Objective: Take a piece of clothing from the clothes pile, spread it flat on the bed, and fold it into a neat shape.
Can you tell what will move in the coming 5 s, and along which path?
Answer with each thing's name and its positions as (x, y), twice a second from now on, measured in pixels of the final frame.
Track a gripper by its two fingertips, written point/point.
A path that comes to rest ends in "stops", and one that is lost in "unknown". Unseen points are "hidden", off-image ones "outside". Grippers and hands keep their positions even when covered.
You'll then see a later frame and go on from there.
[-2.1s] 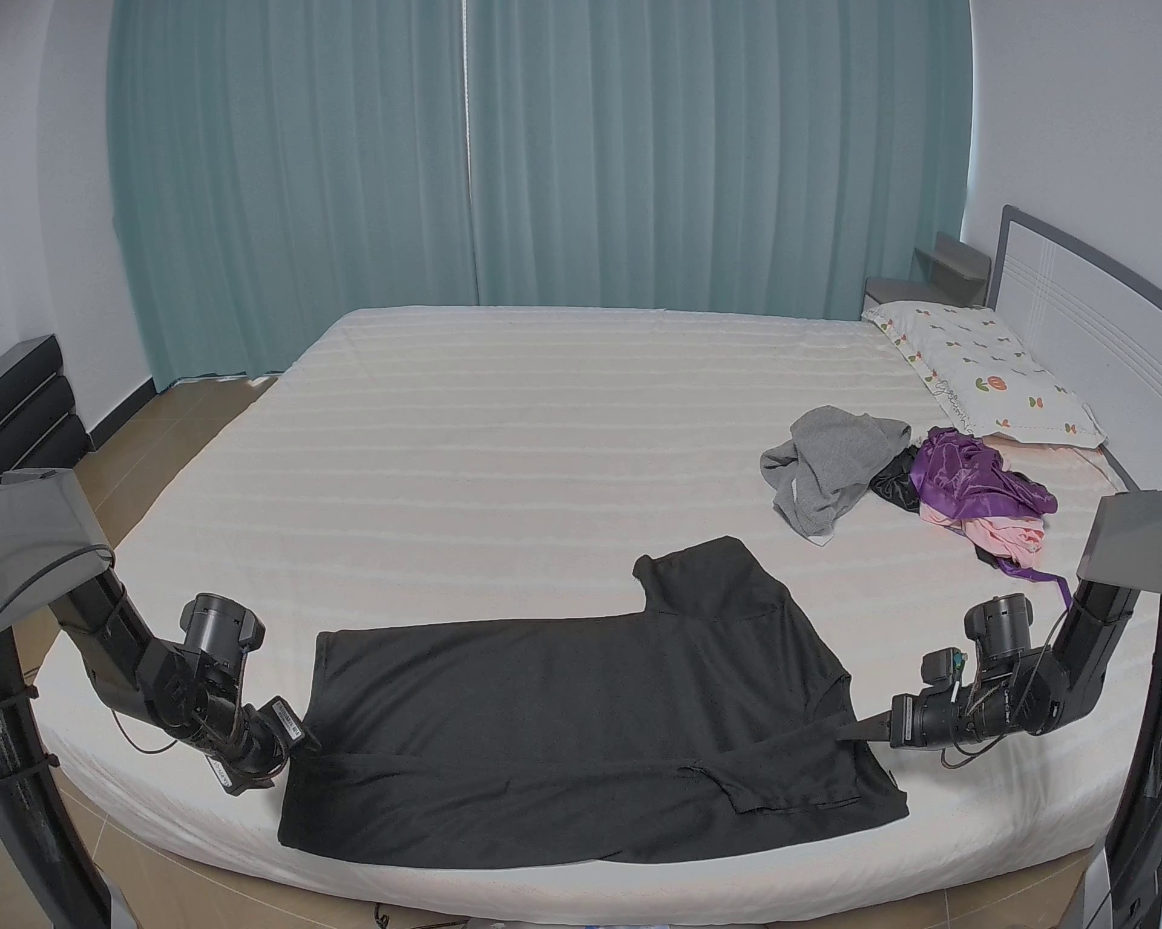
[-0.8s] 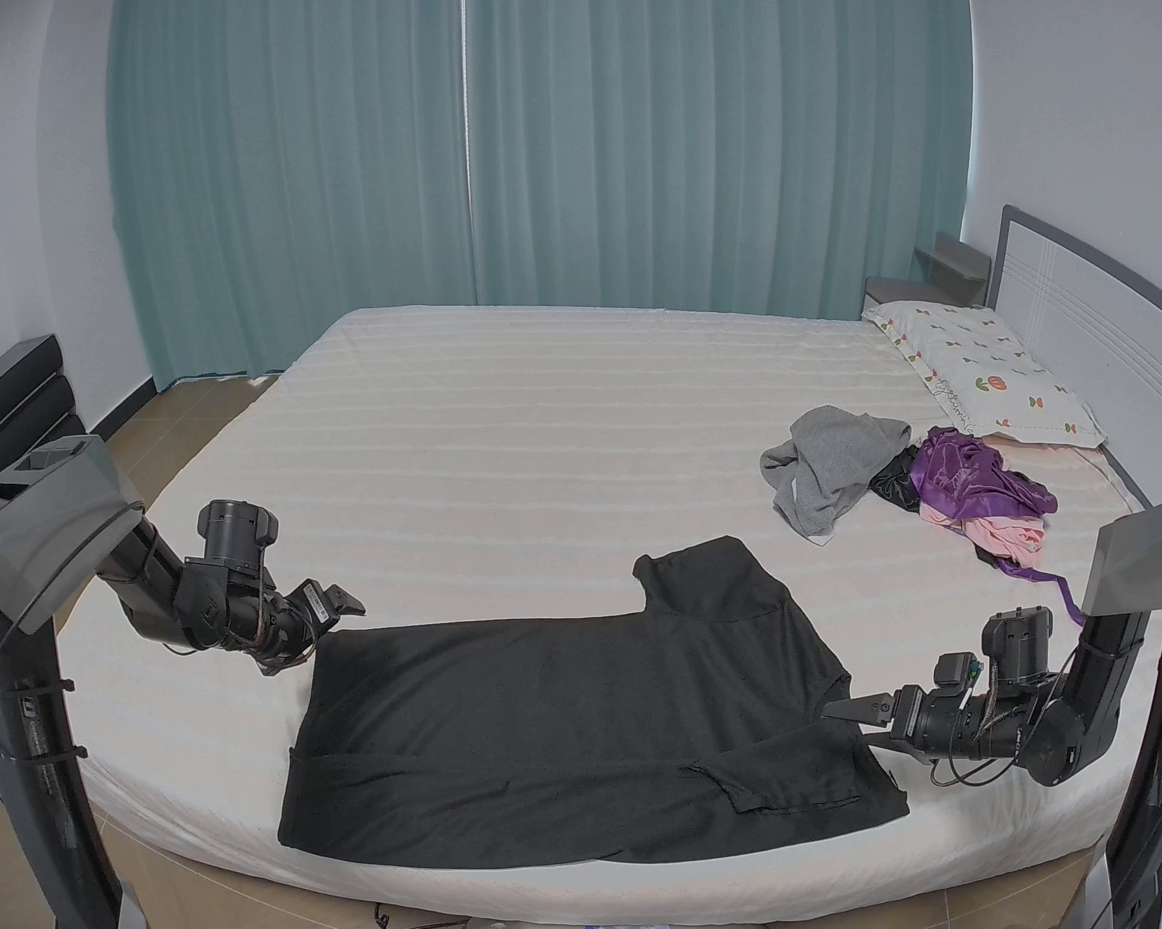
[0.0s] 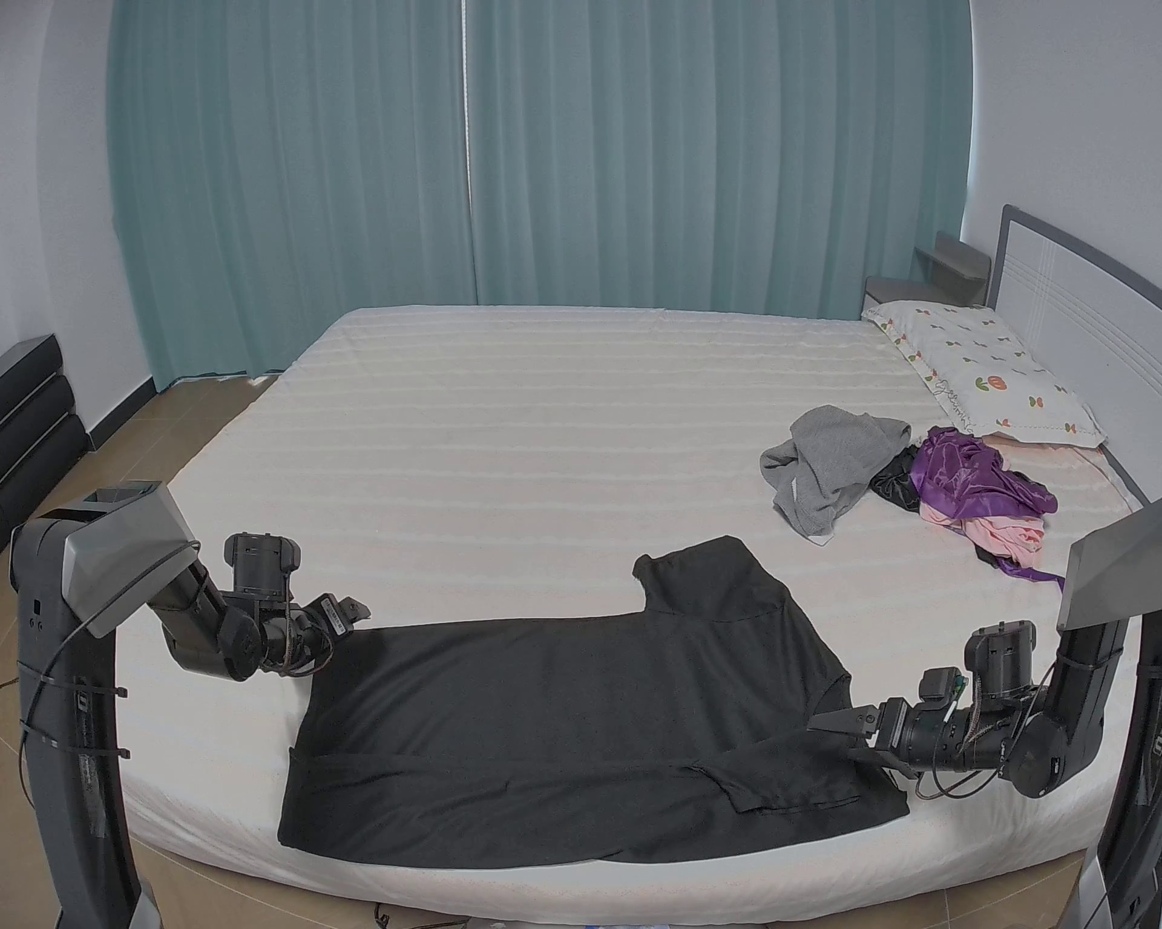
black T-shirt: (599, 720) (599, 720) (596, 718) (594, 718) (594, 718) (594, 718) (595, 718) (594, 714) (594, 712) (592, 730) (593, 751)
robot's left gripper: (308, 651)/(363, 614) (330, 631)/(333, 629) (318, 624)/(321, 622) (315, 617)/(317, 614) (316, 622)/(318, 619) (317, 624)/(319, 622) (316, 626)/(319, 623) (308, 613)/(310, 610) (300, 607)/(303, 605) (299, 635)/(302, 632) (288, 664)/(291, 661)
robot's right gripper: (811, 724)/(850, 753) (811, 725)/(850, 754) (799, 669)/(846, 696) (764, 596)/(815, 626) (743, 567)/(797, 593) (745, 567)/(795, 588) (777, 580)/(780, 582) (795, 555)/(798, 557) (817, 544)/(820, 546) (823, 580)/(826, 582) (831, 625)/(834, 627)

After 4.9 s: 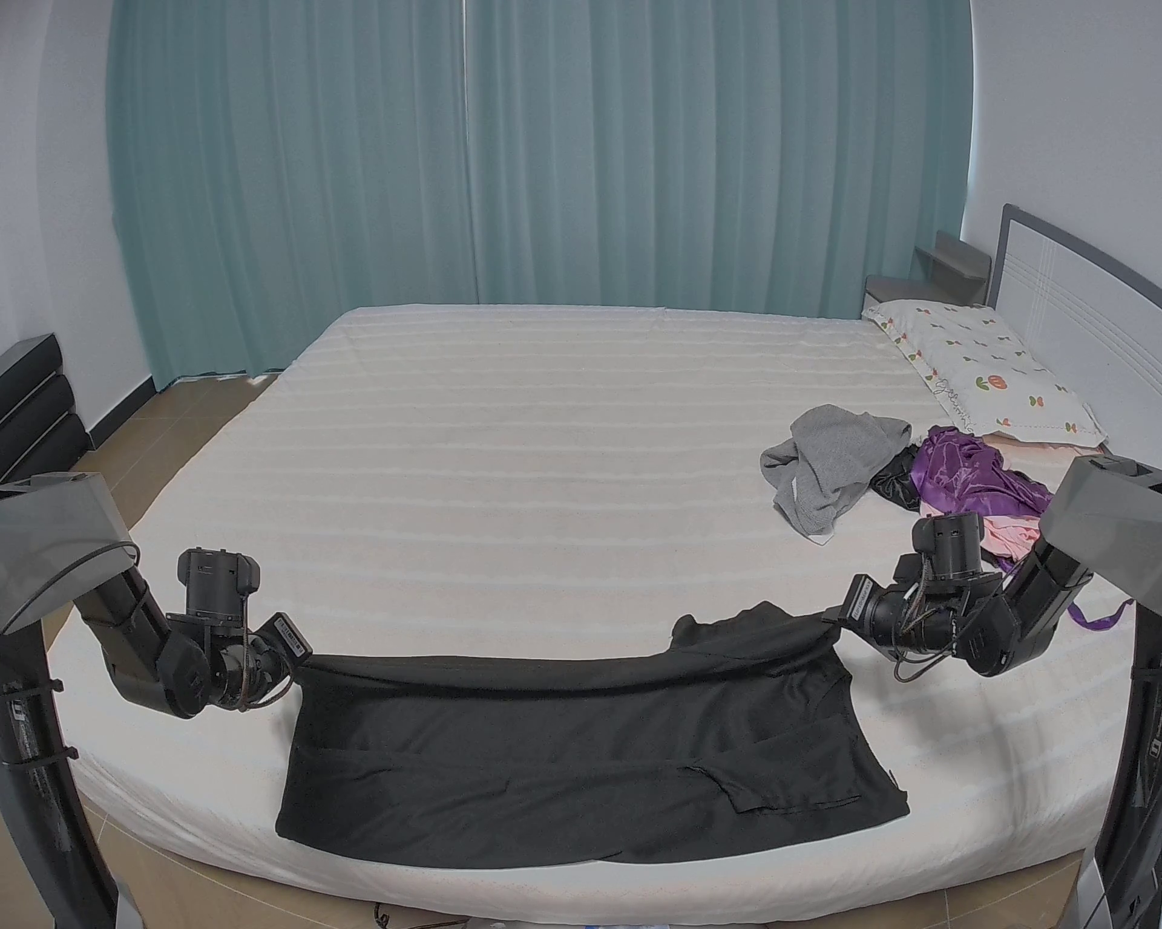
robot's left gripper: (291, 661)/(294, 658) (281, 700)/(284, 698) (291, 744)/(294, 741) (261, 744)/(318, 700) (275, 702)/(332, 658) (311, 710)/(324, 700) (304, 693)/(308, 689) (304, 683)/(308, 679) (314, 652)/(318, 649) (319, 644)/(340, 624) (294, 700)/(346, 651)
robot's right gripper: (828, 616)/(831, 618) (844, 655)/(847, 657) (846, 709)/(849, 710) (828, 664)/(879, 691) (819, 644)/(866, 679) (821, 654)/(870, 689) (806, 647)/(858, 678) (829, 661)/(833, 663) (850, 651)/(854, 654) (847, 646)/(869, 662) (841, 632)/(884, 680)

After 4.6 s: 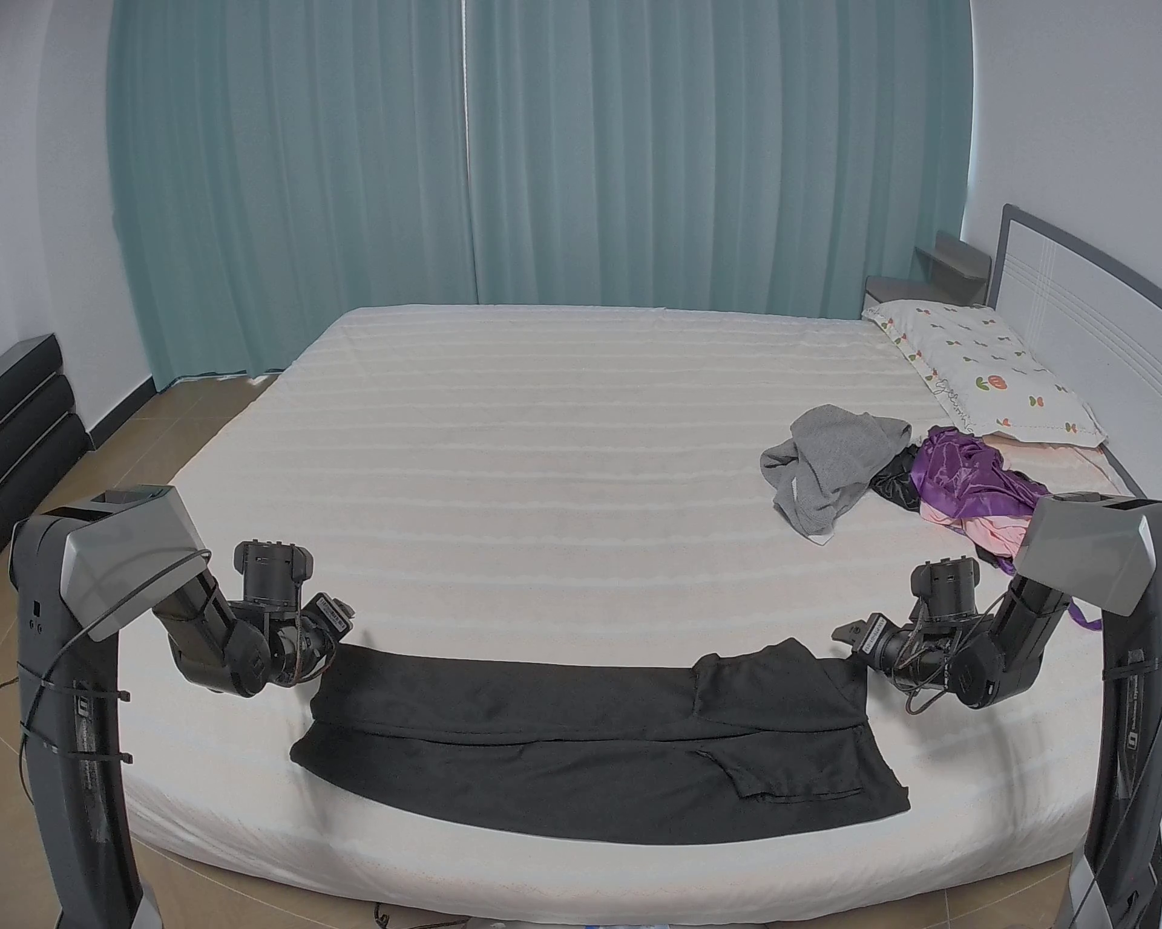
robot's left gripper: (311, 654)/(351, 616) (292, 716)/(345, 667) (298, 709)/(348, 655) (311, 720)/(364, 667) (315, 731)/(369, 680) (316, 720)/(369, 669) (332, 695)/(335, 692) (328, 677)/(331, 674) (328, 676)/(331, 673) (329, 677)/(331, 674) (330, 658)/(333, 655)
robot's right gripper: (839, 636)/(879, 667) (841, 647)/(884, 697) (836, 658)/(878, 707) (833, 663)/(876, 712) (833, 664)/(876, 712) (833, 667)/(876, 716) (832, 668)/(876, 717) (815, 691)/(868, 734) (816, 680)/(869, 723) (841, 702)/(849, 708) (848, 674)/(852, 677)

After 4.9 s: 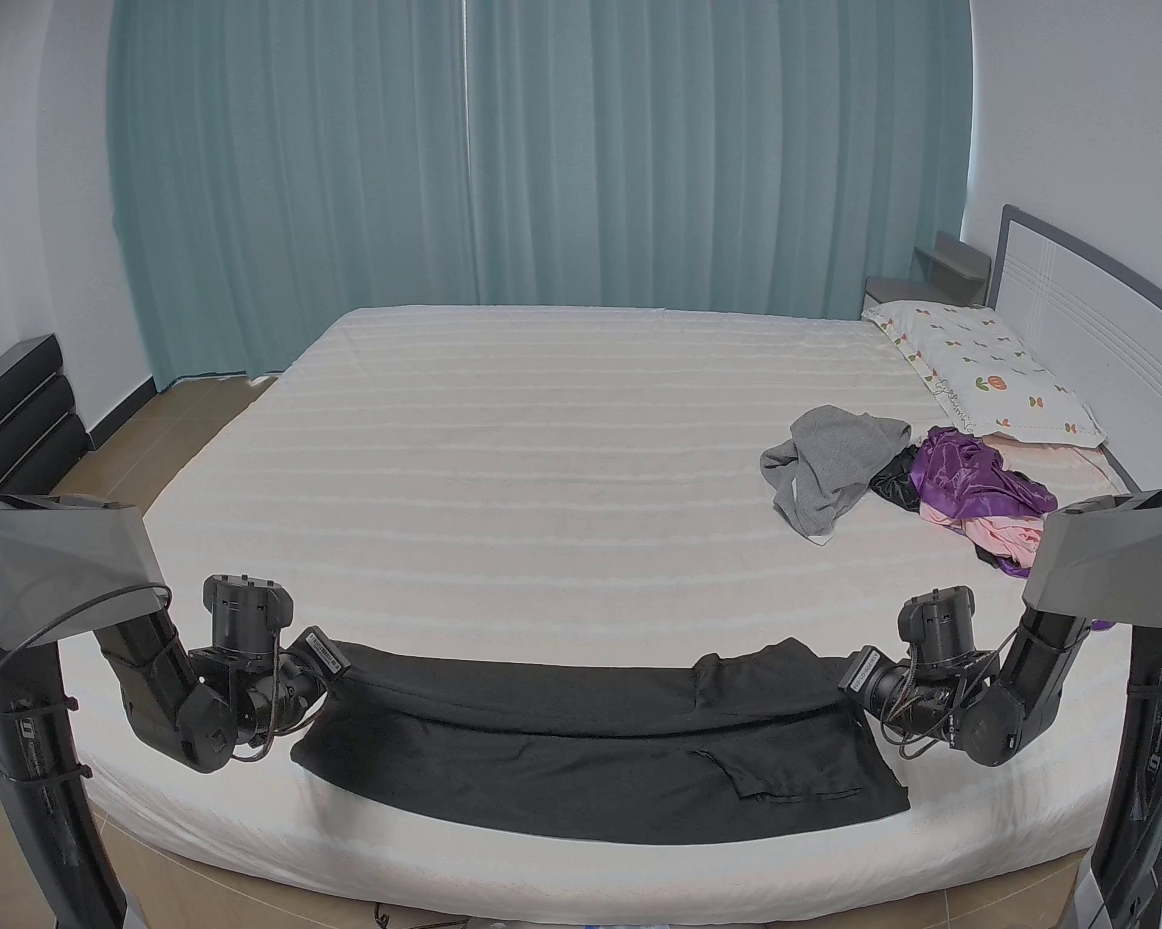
black T-shirt: (603, 738) (601, 725) (600, 712) (598, 705) (597, 711) (601, 733) (603, 741) stops
robot's left gripper: (330, 668)/(333, 665) (326, 586)/(329, 583) (337, 549)/(339, 546) (334, 554)/(337, 551) (332, 592)/(335, 589) (319, 635)/(322, 632) (323, 687)/(326, 684) (302, 719)/(340, 684) (294, 672)/(345, 622) (315, 653)/(369, 610) (329, 643)/(332, 641)
robot's right gripper: (849, 684)/(853, 686) (842, 614)/(845, 617) (846, 590)/(849, 593) (846, 584)/(849, 587) (848, 600)/(851, 603) (858, 648)/(861, 651) (857, 697)/(860, 699) (841, 711)/(873, 727) (841, 643)/(894, 682) (844, 637)/(888, 683) (835, 634)/(879, 678)

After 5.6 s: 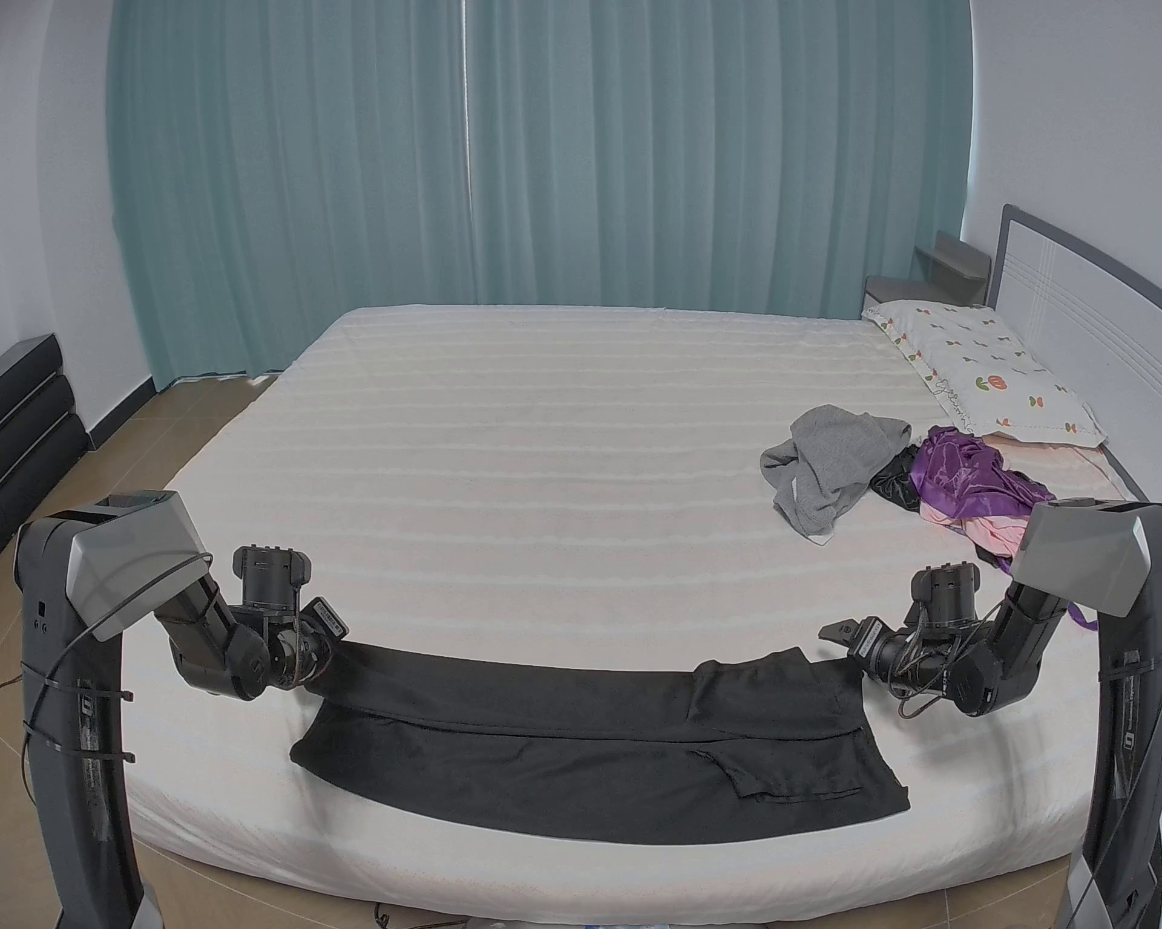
black T-shirt: (601, 744) (601, 744) (601, 744) (601, 744) (605, 726) (607, 715) (603, 717) (600, 719) stops
robot's left gripper: (321, 639)/(324, 636) (323, 643)/(326, 640) (319, 653)/(336, 638) (292, 690)/(340, 636) (288, 716)/(337, 664) (300, 731)/(351, 689) (307, 741)/(310, 738) (296, 765)/(299, 762) (289, 770)/(292, 767) (274, 780)/(313, 748) (276, 701)/(331, 659)
robot's right gripper: (823, 635)/(870, 674) (852, 654)/(856, 657) (842, 645)/(869, 666) (848, 632)/(885, 684) (854, 638)/(890, 691) (853, 641)/(889, 693) (853, 641)/(889, 693) (853, 640)/(889, 693) (857, 651)/(896, 702) (854, 656)/(893, 707) (852, 660)/(891, 710)

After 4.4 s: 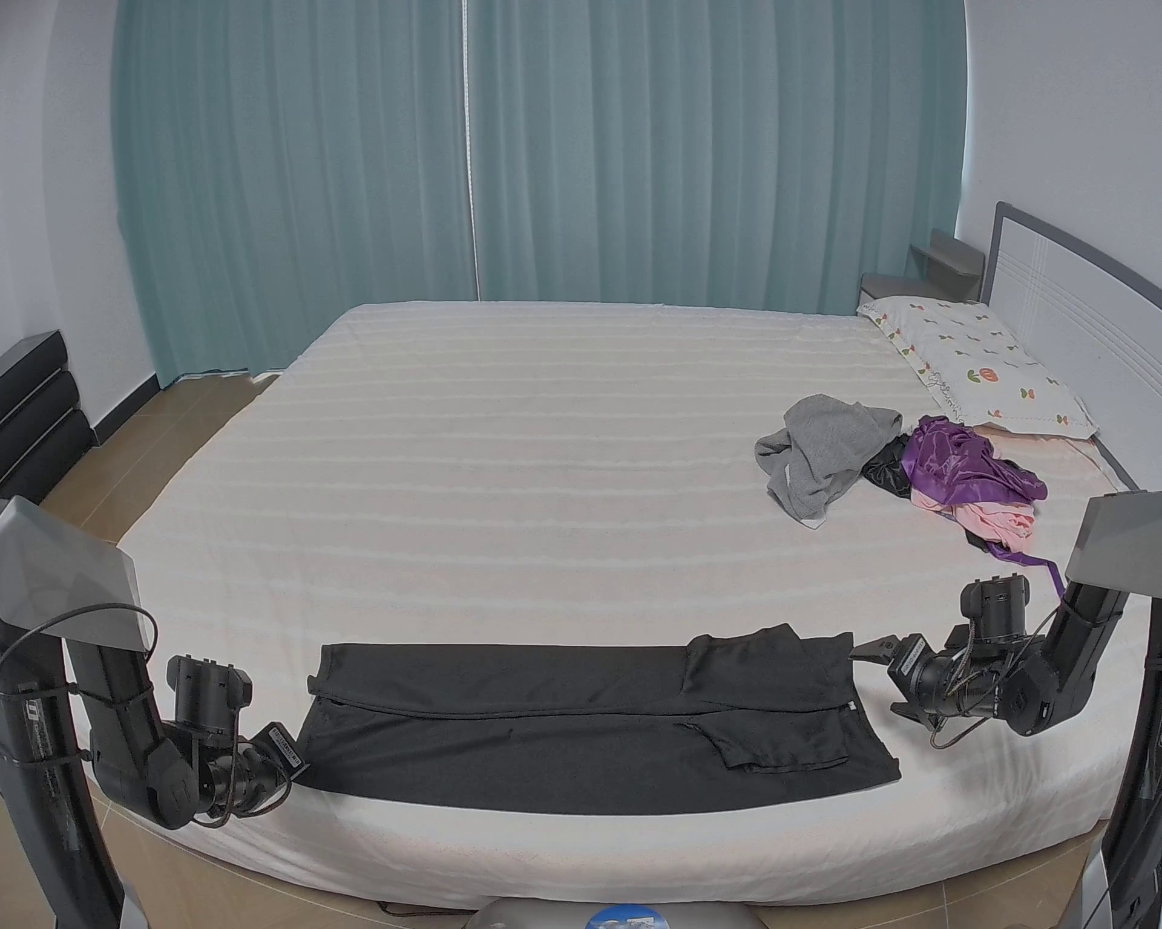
black T-shirt: (596, 724) (596, 724) (596, 724) (596, 724) (596, 724) (596, 720) (597, 711) (597, 702) (578, 703) (553, 705) (511, 704)
robot's left gripper: (284, 774)/(302, 758) (273, 723)/(326, 677) (302, 687)/(364, 663) (313, 703)/(376, 682) (336, 708)/(356, 702) (334, 688)/(340, 686) (329, 677)/(335, 675) (330, 673)/(336, 670) (331, 669)/(337, 666) (344, 656)/(350, 653) (381, 655)/(388, 652)

